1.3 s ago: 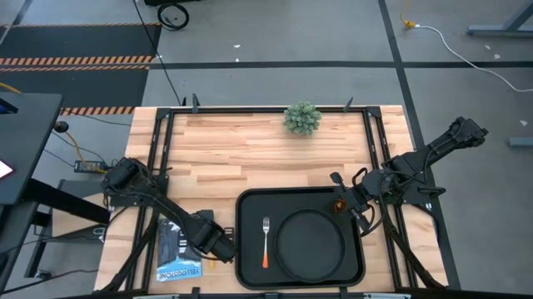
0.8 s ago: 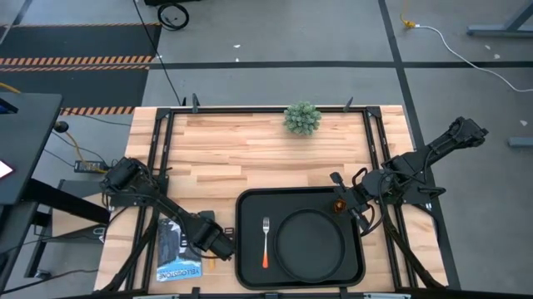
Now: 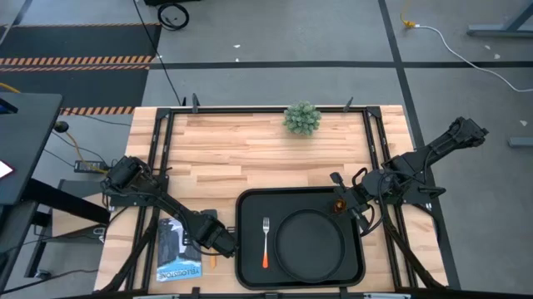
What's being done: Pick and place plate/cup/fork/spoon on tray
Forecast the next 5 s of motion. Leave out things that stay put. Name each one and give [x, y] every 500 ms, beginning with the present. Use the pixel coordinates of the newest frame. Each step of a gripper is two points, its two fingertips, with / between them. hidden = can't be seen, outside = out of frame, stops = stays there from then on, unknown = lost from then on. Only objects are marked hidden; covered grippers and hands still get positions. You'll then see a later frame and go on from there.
spoon with orange handle: [214, 240] [228, 235] [239, 233] [248, 233] [251, 237] stops
robot's left gripper: [213, 240]/[216, 240] [226, 237]/[229, 236] [241, 234]/[244, 234] [252, 235]/[255, 235] [255, 238]/[257, 238] [253, 239]/[257, 239] [252, 239]/[259, 239] [276, 217]/[280, 223] [298, 176]/[299, 184] [286, 167]/[286, 176] [260, 181]/[259, 187]
robot's right gripper: [327, 218]/[323, 210] [327, 218]/[323, 210] [327, 218]/[323, 210] [328, 218]/[323, 210] [328, 219]/[323, 211] [327, 220]/[322, 213] [327, 220]/[323, 212] [332, 203]/[328, 194] [332, 168]/[332, 160] [340, 155]/[341, 148] [337, 166]/[337, 158]

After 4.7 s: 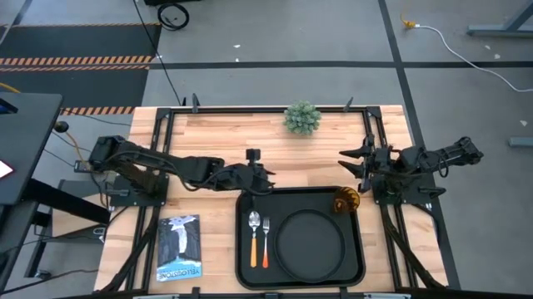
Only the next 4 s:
robot's left gripper: [276, 173]/[276, 181] [249, 182]/[249, 186] [227, 182]/[227, 184] [207, 180]/[207, 180] [198, 194]/[198, 194] stops
robot's right gripper: [339, 160]/[340, 152] [337, 165]/[337, 158] [344, 147]/[345, 142] stops

